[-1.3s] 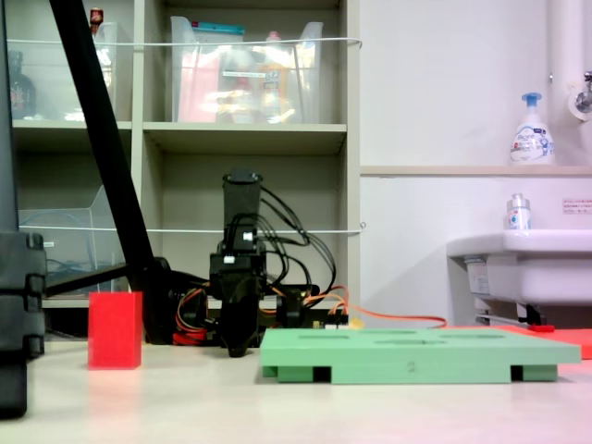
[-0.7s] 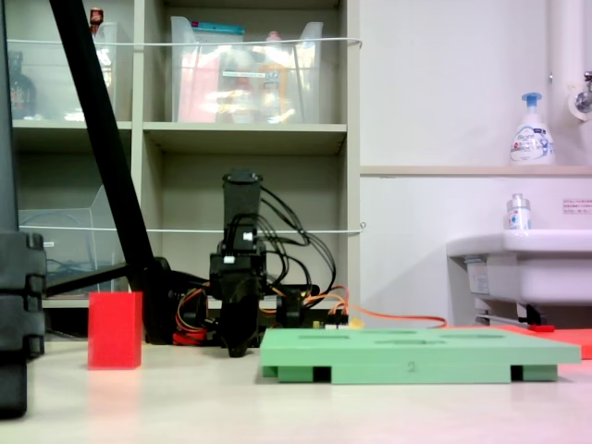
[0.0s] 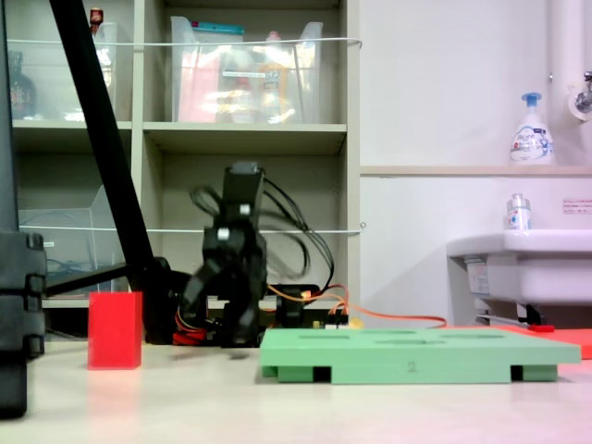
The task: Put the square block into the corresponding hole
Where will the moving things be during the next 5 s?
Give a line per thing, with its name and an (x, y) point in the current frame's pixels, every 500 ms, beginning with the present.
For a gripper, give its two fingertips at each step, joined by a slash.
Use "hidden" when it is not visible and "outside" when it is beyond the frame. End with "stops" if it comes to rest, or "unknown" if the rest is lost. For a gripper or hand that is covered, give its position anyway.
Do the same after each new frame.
red square block: (115, 330) (115, 330) (115, 330) (115, 330) (115, 330) (115, 330) (122, 330) (134, 327) (212, 269) (281, 282) (319, 294)
black robot gripper: (188, 321)/(240, 341) (191, 196)/(258, 206) (122, 213)/(211, 256) (104, 243)/(197, 286) (85, 273)/(184, 316) (67, 302)/(170, 346) (81, 331)/(152, 339) (105, 326)/(164, 333) (185, 259)/(242, 264) (253, 274)/(310, 276) (290, 287)/(347, 288)

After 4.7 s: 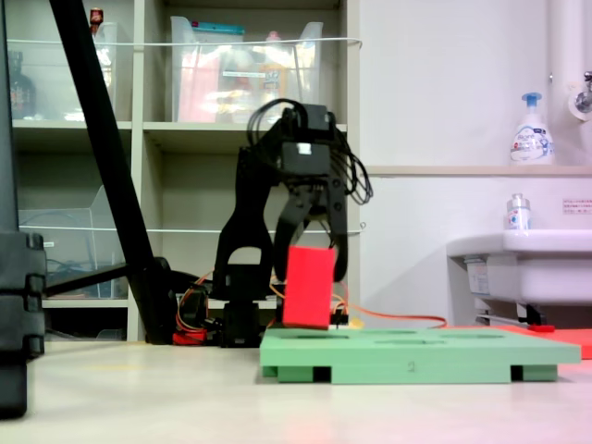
red square block: (309, 287) (323, 297) (327, 298) (327, 299) (325, 304) (324, 323) (320, 330) stops
black robot gripper: (280, 279)/(338, 280) (294, 290)/(352, 291) (299, 291)/(356, 293) (299, 291)/(355, 294) (295, 298)/(353, 300) (294, 316)/(352, 318) (245, 252)/(339, 293) (231, 96)/(295, 149) (181, 230)/(225, 274) (220, 308)/(242, 325) (244, 355)/(252, 355)

